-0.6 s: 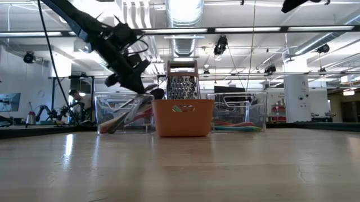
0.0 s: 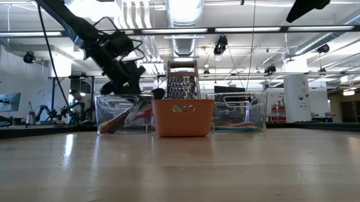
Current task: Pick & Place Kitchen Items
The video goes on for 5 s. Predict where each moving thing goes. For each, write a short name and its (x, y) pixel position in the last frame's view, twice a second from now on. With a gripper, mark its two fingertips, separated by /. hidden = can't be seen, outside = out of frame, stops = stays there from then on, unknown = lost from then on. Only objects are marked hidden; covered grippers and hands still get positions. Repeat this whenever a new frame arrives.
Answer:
robot's left gripper: (135, 100)/(140, 98) (131, 56)/(137, 49) (105, 28)/(101, 18) (96, 47)/(92, 41) (99, 74)/(99, 73) (94, 88)/(93, 90) (92, 63)/(91, 60) (91, 59)/(90, 55) stops
robot's right gripper: (290, 19)/(289, 21) (286, 18)/(285, 20) (278, 21)/(278, 21) (300, 15)/(300, 15) (278, 45)/(278, 45) (270, 58)/(270, 58) (277, 71)/(277, 71) (273, 49)/(273, 49) (272, 55)/(272, 55) stops

